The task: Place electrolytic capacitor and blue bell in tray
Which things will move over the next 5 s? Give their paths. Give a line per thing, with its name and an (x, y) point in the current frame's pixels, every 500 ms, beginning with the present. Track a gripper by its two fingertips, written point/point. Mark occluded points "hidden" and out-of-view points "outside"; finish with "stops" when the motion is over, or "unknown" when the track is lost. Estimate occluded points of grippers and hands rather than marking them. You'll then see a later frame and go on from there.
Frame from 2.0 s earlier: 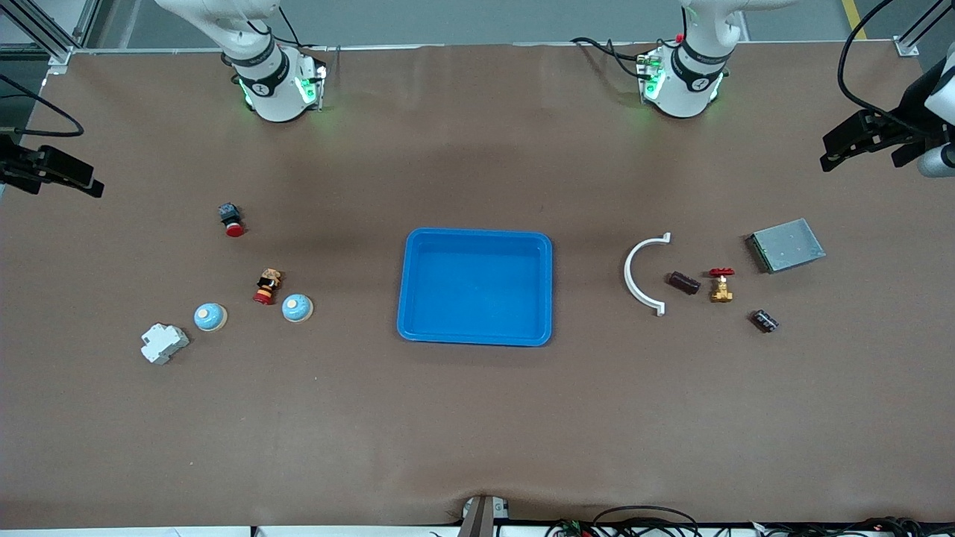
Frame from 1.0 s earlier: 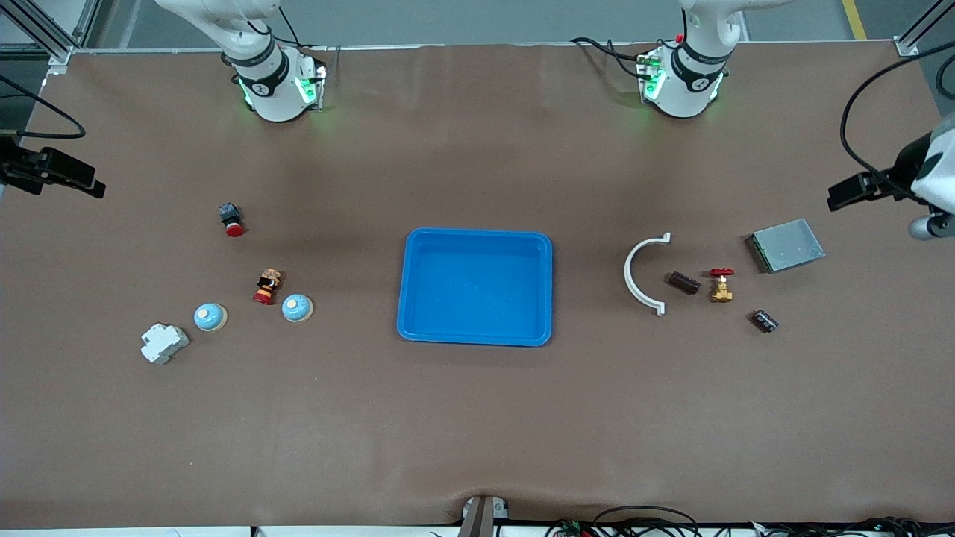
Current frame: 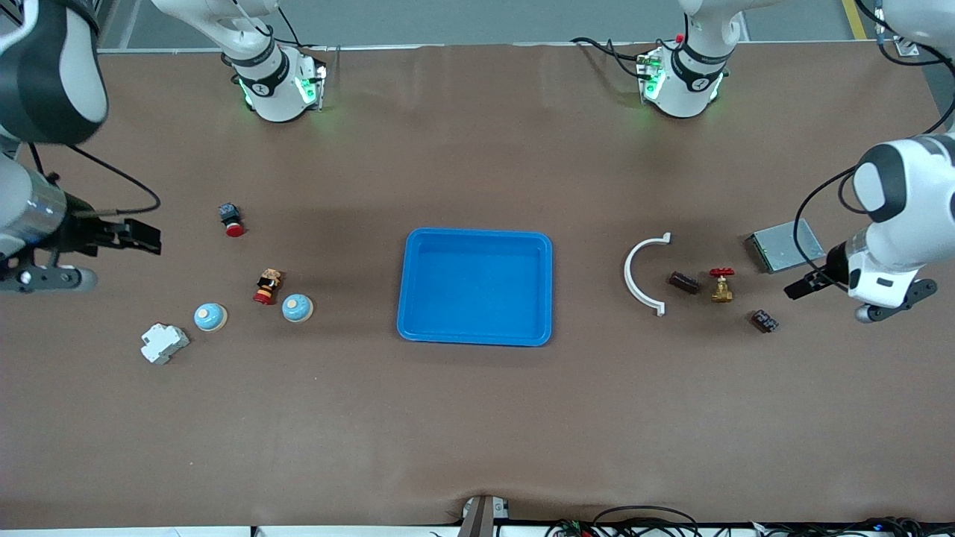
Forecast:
small black electrolytic capacitor: (764, 321) (764, 321) (764, 321) (764, 321) (759, 317) (726, 307) (660, 297) (598, 287) (539, 276) (522, 272) (522, 272)
robot's left gripper: (791, 293)/(827, 274) (765, 310)/(796, 289) (767, 319)/(791, 301) (757, 326)/(776, 312) (755, 324)/(765, 316) (727, 309)/(738, 301) (658, 302)/(668, 292) (583, 289)/(591, 277) (527, 276)/(533, 264) (517, 272)/(525, 256) (531, 290)/(548, 253)
robot's right gripper: (98, 250)/(156, 249) (128, 265)/(181, 264) (186, 286)/(232, 292) (219, 299)/(262, 303) (239, 305)/(280, 309) (259, 311)/(298, 314) (272, 308)/(310, 311) (278, 304)/(314, 306) (281, 304)/(314, 306) stops

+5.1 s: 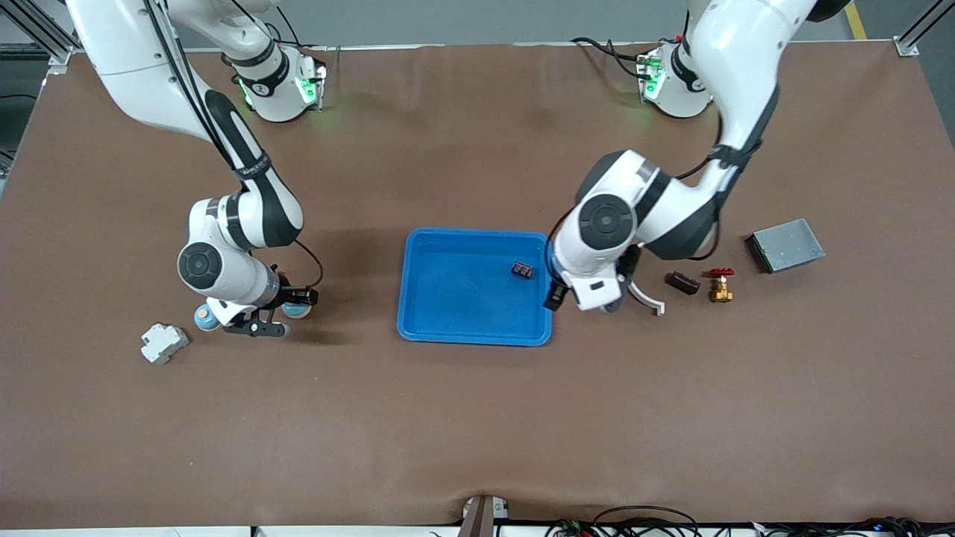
blue bell: (295, 304) (334, 288) (383, 270) (408, 266) (424, 267) (438, 267) stops
robot's left gripper: (552, 296)/(568, 258) (614, 302)/(637, 263) (675, 299)/(702, 261) (718, 296)/(744, 260) (724, 297)/(749, 264) (718, 301)/(739, 267) (696, 301)/(714, 267) (683, 297)/(699, 264) (679, 296)/(694, 267) (678, 292)/(689, 271) (688, 287)/(693, 276)
robot's right gripper: (285, 299)/(311, 301) (322, 279)/(349, 284) (374, 260)/(402, 267) (410, 254)/(436, 263) (421, 258)/(446, 266) (425, 259)/(450, 266) (427, 257)/(453, 264) (423, 253)/(459, 263) (387, 238)/(428, 248) (242, 244)/(290, 244) (153, 280)/(200, 271)

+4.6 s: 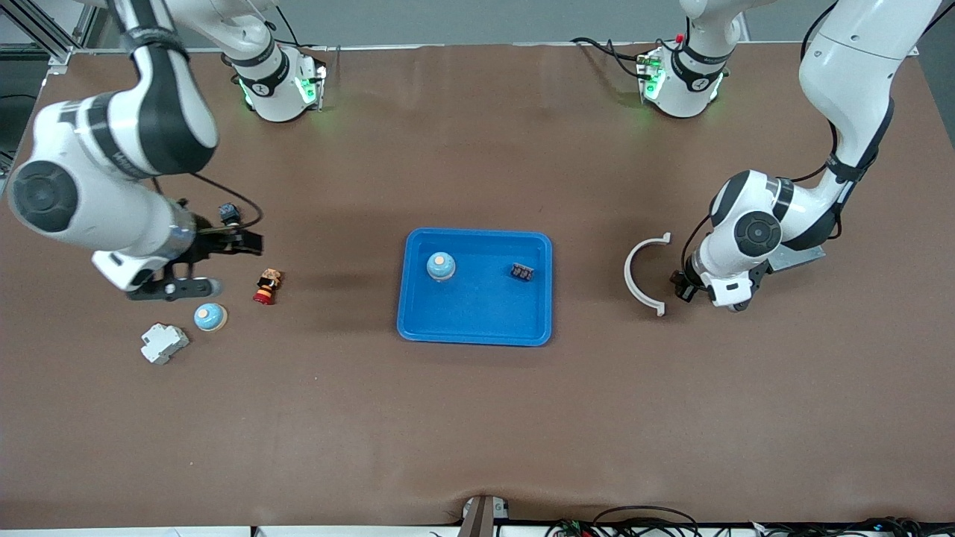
dark brown electrolytic capacitor: (686, 282) (695, 280) (676, 284) (614, 288) (566, 303) (527, 314) stops
robot's left gripper: (680, 289)/(687, 275) (692, 286)/(698, 275) (675, 291)/(680, 279) (608, 298)/(612, 285) (550, 321)/(552, 308) (522, 321)/(524, 308) (517, 315)/(520, 304) (518, 333)/(526, 301) (563, 344)/(578, 303) (625, 314)/(663, 282) (709, 280)/(762, 259)
robot's right gripper: (209, 254)/(256, 251) (144, 290)/(190, 281) (157, 310)/(200, 302) (162, 327)/(204, 314) (171, 325)/(211, 313) (180, 322)/(218, 310) (182, 322)/(220, 310) (186, 323)/(224, 312) (189, 323)/(226, 312) (195, 323)/(226, 314) (198, 322)/(224, 315)

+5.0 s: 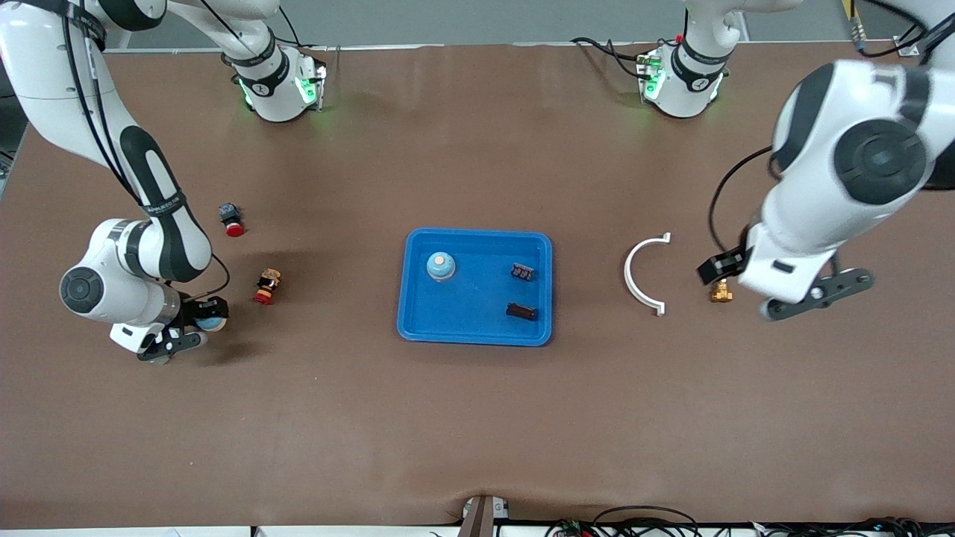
blue bell: (210, 316) (220, 308) (250, 300) (318, 294) (369, 299) (405, 300) (421, 300) (430, 301) stops
robot's left gripper: (710, 279)/(763, 258) (800, 246)/(862, 231) (831, 204)/(895, 197) (827, 192)/(888, 185) (814, 185)/(875, 180) (804, 184)/(865, 179) stops
robot's right gripper: (198, 322)/(224, 315) (185, 313)/(213, 307) (236, 302)/(267, 303) (308, 289)/(337, 297) (358, 295)/(385, 304) (396, 295)/(421, 305) (410, 297)/(435, 307) (419, 295)/(443, 305) (422, 295)/(446, 305) (422, 296)/(447, 306) (414, 290)/(450, 304)

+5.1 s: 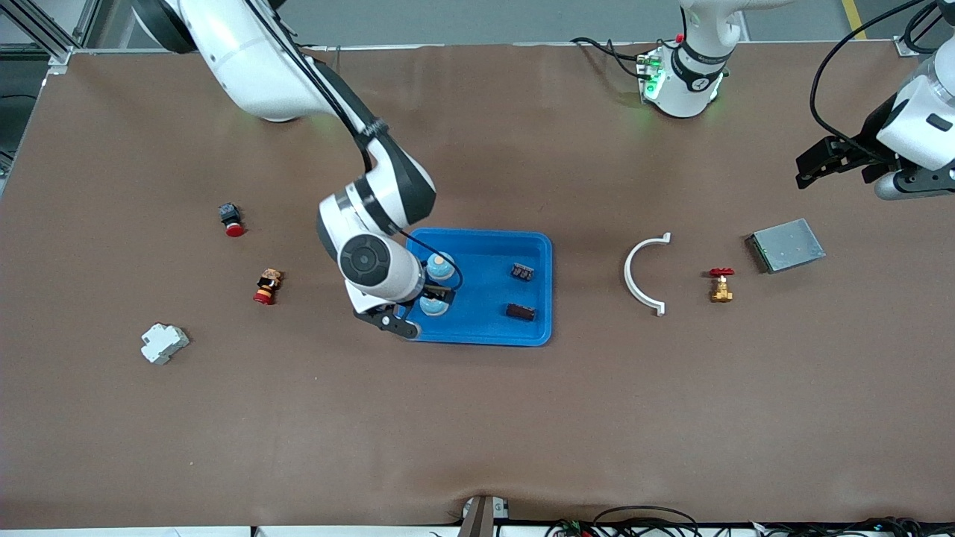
robot's right gripper: (407, 281)/(445, 295) (350, 234)/(396, 248) (277, 204)/(328, 215) (191, 216)/(243, 217) (121, 228)/(174, 227) (69, 226)/(125, 229) (46, 224)/(104, 230) (36, 208)/(95, 214) (48, 204)/(107, 210) stops

